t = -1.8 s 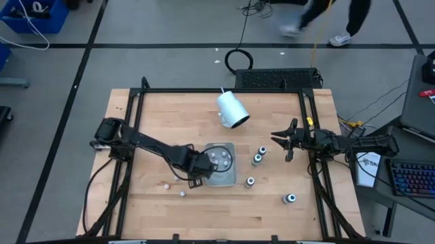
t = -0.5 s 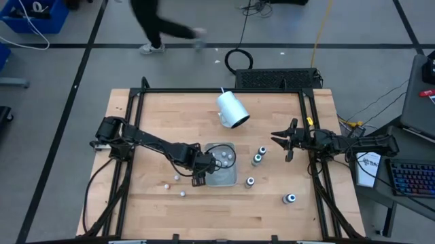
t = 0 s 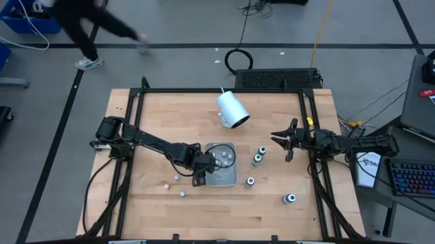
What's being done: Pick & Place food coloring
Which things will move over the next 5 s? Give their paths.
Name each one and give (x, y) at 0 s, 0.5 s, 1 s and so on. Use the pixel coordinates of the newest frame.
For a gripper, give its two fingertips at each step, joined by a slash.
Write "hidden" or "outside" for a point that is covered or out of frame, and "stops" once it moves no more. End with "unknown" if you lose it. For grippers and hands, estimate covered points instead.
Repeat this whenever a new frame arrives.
robot's left gripper: (203, 163)/(204, 172) (203, 164)/(204, 173) (203, 164)/(204, 172) (204, 166)/(204, 169) (200, 164)/(200, 167) (207, 161)/(208, 164) (221, 167)/(221, 169) stops

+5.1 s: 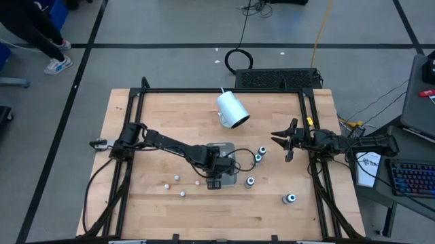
robot's left gripper: (219, 168)/(219, 173) (219, 167)/(219, 175) (221, 166)/(221, 174) (191, 166)/(193, 173) (194, 179)/(196, 188) (194, 178)/(195, 186) (196, 177)/(198, 186) (196, 179)/(198, 187) (199, 180)/(200, 188) stops

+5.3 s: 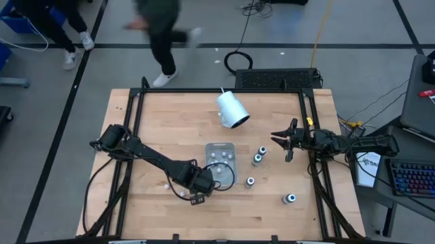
robot's left gripper: (199, 182)/(200, 186) (198, 181)/(200, 187) (198, 181)/(199, 187) (199, 182)/(199, 184) (198, 181)/(198, 184) (204, 168)/(204, 171) (215, 167)/(215, 170) (215, 171)/(215, 174) (214, 171)/(214, 173) (214, 170)/(214, 174) (213, 170)/(213, 177)

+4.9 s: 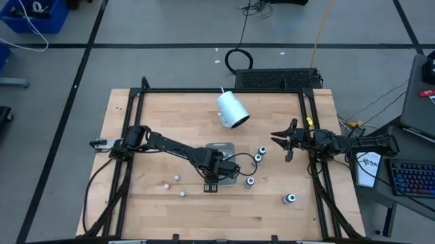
robot's left gripper: (213, 170)/(213, 178) (212, 166)/(212, 174) (192, 177)/(193, 184) (184, 191)/(185, 199) (182, 191)/(183, 198) stops

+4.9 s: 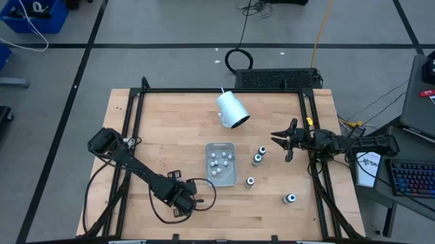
robot's left gripper: (182, 191)/(183, 196) (186, 190)/(186, 193) (207, 160)/(207, 163) (218, 146)/(218, 149) (219, 151)/(219, 153) (217, 150)/(217, 152) (216, 152)/(216, 154) (217, 151)/(217, 155) (210, 147)/(211, 151) (186, 166)/(187, 170) (178, 175)/(179, 179)

